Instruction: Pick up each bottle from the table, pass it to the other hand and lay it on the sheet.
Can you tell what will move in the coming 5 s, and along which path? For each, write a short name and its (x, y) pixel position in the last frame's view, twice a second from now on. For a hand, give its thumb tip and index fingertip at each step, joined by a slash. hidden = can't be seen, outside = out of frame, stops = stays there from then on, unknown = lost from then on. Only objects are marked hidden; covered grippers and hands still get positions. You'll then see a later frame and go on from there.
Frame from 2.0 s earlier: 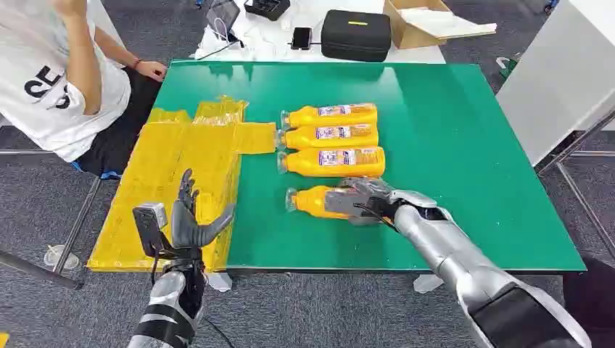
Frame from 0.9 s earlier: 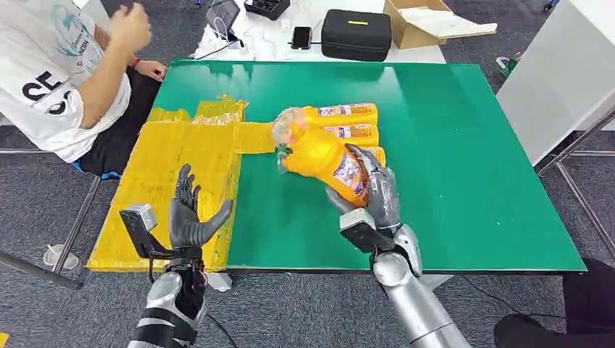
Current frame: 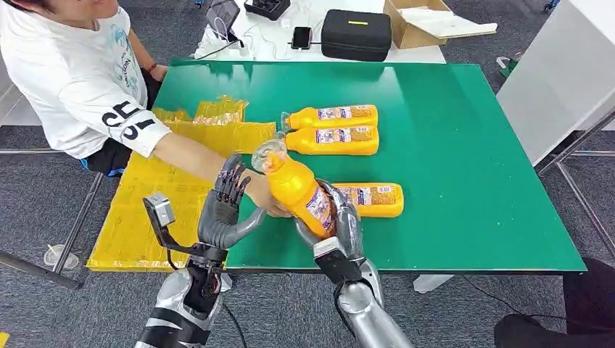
orange detergent bottle: (298, 192) (262, 202) (258, 206) (261, 211) (252, 215) (225, 203) (195, 188) (170, 158) (183, 169) (187, 188) (188, 200)
orange detergent bottle: (346, 200) (354, 209) stops
left robot hand: (262, 211)/(236, 155) (270, 217)/(257, 160) (280, 220)/(256, 164) (284, 219)/(273, 178) (271, 224)/(263, 189) (245, 206)/(229, 177) (216, 182)/(191, 159) (197, 164)/(173, 129) (202, 192)/(204, 150) (205, 212)/(212, 172) (208, 221)/(213, 181)
right robot hand: (297, 222)/(318, 181) (269, 237)/(284, 190) (265, 245)/(279, 195) (265, 248)/(282, 199) (257, 248)/(272, 201) (269, 240)/(290, 182) (286, 231)/(316, 158) (305, 228)/(323, 149) (303, 226)/(312, 144) (299, 227)/(304, 145) (288, 231)/(295, 148)
human hand (person in white shirt) on the left: (291, 197)/(290, 211) (297, 192)/(293, 207) (291, 175)/(293, 192) (195, 80)/(203, 88) (151, 38)/(164, 43) (147, 37)/(160, 42) (148, 41)/(160, 46) (149, 42)/(161, 47) (150, 45)/(161, 49) (149, 44)/(160, 49) (145, 46)/(155, 53)
second person's hand: outside outside outside outside outside outside outside (603, 291)/(598, 301) (595, 291)/(582, 294) stops

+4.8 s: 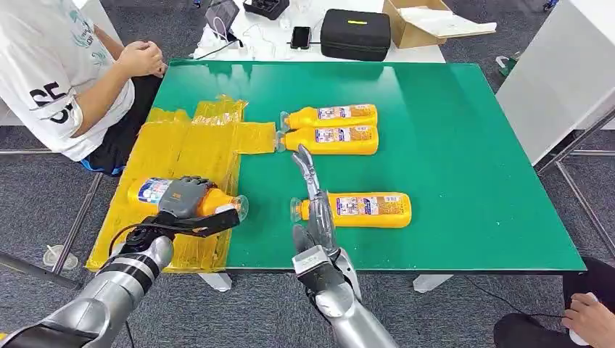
orange detergent bottle: (186, 199) (190, 201) (190, 203) (193, 202) (192, 127) (194, 106) stops
orange detergent bottle: (354, 210) (354, 210) (354, 210) (354, 210) (354, 210) (354, 210) (353, 209) (353, 208) (353, 208) (352, 203) (352, 195)
left robot hand: (206, 221)/(210, 183) (211, 222)/(217, 178) (219, 226)/(224, 176) (225, 212)/(219, 166) (154, 168)/(98, 139) (139, 162)/(72, 137) (144, 162)/(81, 138) (151, 162)/(91, 137) (157, 165)/(100, 140) (163, 168)/(108, 143) (169, 171)/(116, 146)
right robot hand: (297, 228)/(300, 146) (276, 235)/(287, 152) (245, 239)/(282, 159) (243, 237)/(278, 160) (285, 210)/(314, 158) (317, 216)/(338, 165) (328, 221)/(340, 169) (336, 223)/(337, 171) (349, 227)/(344, 177) (352, 222)/(349, 176) (352, 216)/(355, 174)
human hand (person in white shirt) on the left: (148, 43)/(160, 49) (139, 49)/(147, 60) (157, 159)/(149, 170) (165, 175)/(155, 193) (162, 112)/(163, 122) (158, 78)/(168, 91) (143, 64)/(154, 75) (126, 51)/(135, 60) (111, 45)/(134, 58) (97, 30)/(123, 39) (85, 13)/(109, 16)
second person's hand: (590, 295)/(574, 296) (603, 295)/(588, 297) (612, 291)/(605, 303) (611, 300)/(603, 304) (613, 310)/(605, 315) (613, 311)/(607, 320) (613, 311)/(608, 320) (613, 311)/(608, 320) (612, 310)/(606, 316) outside outside

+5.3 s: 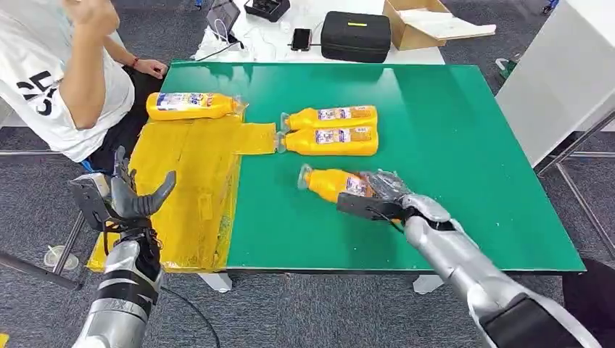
orange detergent bottle: (352, 190) (335, 176) (361, 170) (317, 183) (273, 193) (256, 199) (247, 206) (246, 204) (245, 201) (199, 176) (142, 151)
left robot hand: (172, 173)/(121, 148) (184, 180)/(138, 151) (230, 197)/(211, 145) (266, 222)/(252, 164) (276, 227)/(267, 168) (274, 224)/(268, 167) (270, 221)/(263, 170) (268, 217)/(261, 175) (265, 211)/(256, 176) (222, 177)/(198, 147) (171, 156)/(136, 127)
right robot hand: (352, 211)/(358, 173) (336, 201)/(350, 161) (352, 197)/(382, 157) (311, 212)/(339, 173) (278, 229)/(296, 182) (265, 239)/(280, 190) (253, 244)/(272, 200) (248, 243)/(276, 191) (248, 239)/(280, 182) (277, 218)/(297, 158) (303, 203)/(315, 134)
human hand (person in white shirt) on the left: (77, 3)/(101, 2) (132, 42)/(148, 44) (96, 17)/(112, 19) (80, 7)/(95, 11) (75, 9)/(92, 10) (74, 21)/(92, 20) (69, 34)/(88, 35) (69, 37)/(87, 39) (73, 43)/(90, 47) (140, 64)/(153, 74) (232, 96)/(241, 112)
human hand (person in white shirt) on the right: (165, 65)/(163, 76) (160, 61)/(159, 71) (92, 8)/(104, 12) (96, 4)/(96, 8) (92, 4)/(83, 15) (92, 4)/(90, 12) (96, 2)/(108, 1) (90, 6)/(103, 5) (93, 8)/(107, 8) (121, 25)/(133, 33) (125, 56)/(137, 68)

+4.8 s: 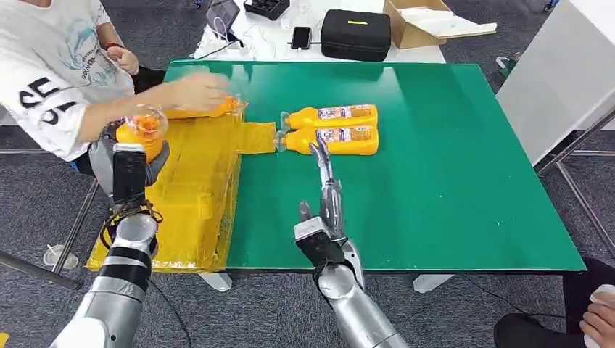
orange detergent bottle: (136, 142) (149, 163) (162, 184) (175, 205) (177, 210) (178, 211) (178, 211) (178, 213) (184, 172) (190, 129) (190, 128)
orange detergent bottle: (330, 140) (335, 167) (340, 193) (346, 219) stops
left robot hand: (166, 145)/(125, 117) (177, 172)/(152, 141) (189, 200)/(179, 165) (200, 227)/(206, 188) (209, 235)/(217, 180) (220, 218)/(224, 178) (165, 152)/(110, 125) (153, 169)/(94, 141) (149, 177)/(89, 149) (152, 180)/(94, 151) (155, 185)/(100, 155)
right robot hand: (304, 203)/(318, 134) (303, 203)/(311, 134) (302, 204)/(304, 134) (302, 205)/(297, 134) (293, 208)/(288, 137) (287, 208)/(282, 140) (258, 211)/(284, 153) (300, 225)/(310, 170) (323, 233)/(323, 179) (337, 235)/(330, 180) (350, 237)/(338, 181)
human hand (person in white shirt) on the left: (221, 79)/(233, 93) (249, 122)/(254, 139) (276, 166)/(276, 185) (304, 210)/(298, 231) (263, 66)/(261, 38) (108, 25)/(121, 38) (80, 55)/(106, 53) (121, 146)/(125, 155) (145, 148)/(145, 159) (129, 85)/(138, 94) (108, 57)/(122, 64)
human hand (person in white shirt) on the right: (123, 56)/(135, 67) (129, 57)/(140, 69) (135, 58)/(145, 71) (140, 59)/(150, 73) (137, 54)/(149, 68) (114, 60)/(123, 73) (85, 56)/(73, 67) (71, 61)/(77, 70) (67, 65)/(80, 74) (77, 67)/(87, 79) (85, 69)/(94, 84)
second person's hand: (609, 293)/(595, 295) (610, 296)/(596, 299) (611, 300)/(597, 302) (611, 303)/(598, 306) (611, 288)/(606, 300) (603, 288)/(589, 286) (601, 306)/(584, 307) (599, 311)/(582, 313) (597, 313)/(580, 315) stops

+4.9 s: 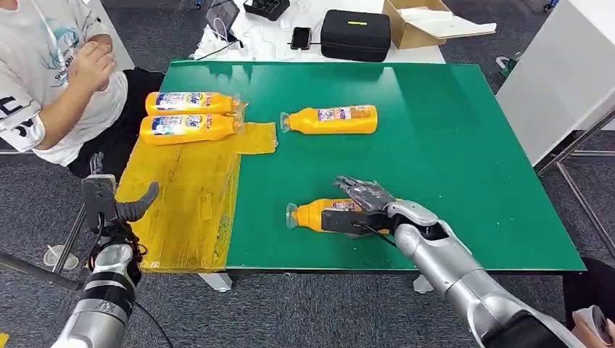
orange detergent bottle: (349, 215) (349, 216) (350, 216) (333, 187) (339, 168) (331, 174) (297, 185) (263, 195) (253, 201) (250, 202) (209, 179)
orange detergent bottle: (332, 119) (332, 119) (332, 119) (332, 119) (332, 119) (334, 138) (338, 170) (342, 202) (346, 212) stops
left robot hand: (155, 184)/(99, 154) (159, 188)/(104, 158) (163, 191)/(110, 160) (193, 195)/(154, 162) (229, 201)/(213, 156) (246, 208)/(240, 156) (257, 214)/(251, 161) (269, 220)/(262, 165) (268, 218)/(263, 173) (265, 215)/(262, 178) (226, 186)/(213, 156)
right robot hand: (349, 236)/(337, 179) (354, 242)/(343, 191) (356, 239)/(351, 195) (344, 217)/(349, 173) (342, 203)/(364, 159) (329, 210)/(357, 169) (298, 224)/(323, 183) (268, 238)/(290, 196) (258, 242)/(280, 201) (255, 243)/(276, 201) (270, 233)/(285, 185)
human hand (person in white shirt) on the left: (96, 44)/(111, 50) (157, 110)/(167, 122) (118, 58)/(127, 69) (108, 45)/(117, 52) (171, 37)/(178, 46) (232, 65)/(235, 77) (267, 126)/(268, 138) (302, 188)/(301, 198) (315, 188)/(314, 200) (192, 87)/(202, 88) (105, 27)/(120, 24)
human hand (person in white shirt) on the right: (88, 67)/(96, 84) (70, 74)/(84, 84) (83, 72)/(90, 86) (93, 75)/(97, 89) (117, 72)/(122, 85) (139, 69)/(142, 81) (150, 69)/(151, 81) (162, 69)/(161, 80) stops
second person's hand: (593, 312)/(576, 315) (592, 310)/(574, 313) (608, 310)/(600, 316) outside outside outside outside outside outside outside outside

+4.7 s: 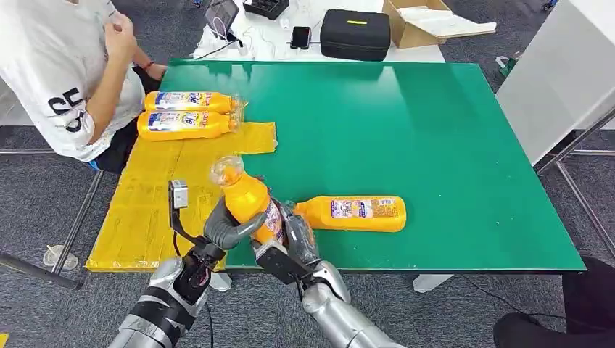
orange detergent bottle: (250, 202) (183, 164) (115, 126) (133, 139) (187, 181) (190, 191) (193, 200) (197, 204) stops
left robot hand: (264, 215)/(261, 179) (200, 167)/(181, 140) (136, 119)/(101, 102) (165, 151)/(139, 106) (205, 205)/(217, 165) (207, 215)/(221, 177) (210, 224)/(224, 185) (214, 228)/(222, 177) (209, 214)/(208, 171) (175, 166)/(144, 138) (168, 168)/(127, 138)
right robot hand: (255, 243)/(274, 199) (281, 226)/(292, 176) (307, 210)/(310, 153) (333, 204)/(333, 134) (271, 218)/(300, 137) (254, 227)/(283, 147) (241, 235)/(269, 157) (240, 238)/(266, 160) (251, 232)/(273, 160) (294, 208)/(310, 154) (322, 220)/(327, 166)
human hand (person in white shirt) on the left: (109, 25)/(125, 19) (103, 28)/(117, 28) (98, 31)/(109, 37) (110, 37)/(121, 44) (112, 41)/(125, 48) (113, 41)/(124, 48) (114, 41)/(125, 48) stops
human hand (person in white shirt) on the right: (165, 68)/(163, 79) (163, 68)/(161, 79) (161, 67)/(159, 80) (197, 9)/(202, 2) (205, 12)/(212, 5) (184, 42)/(186, 45) (167, 67)/(165, 78) stops

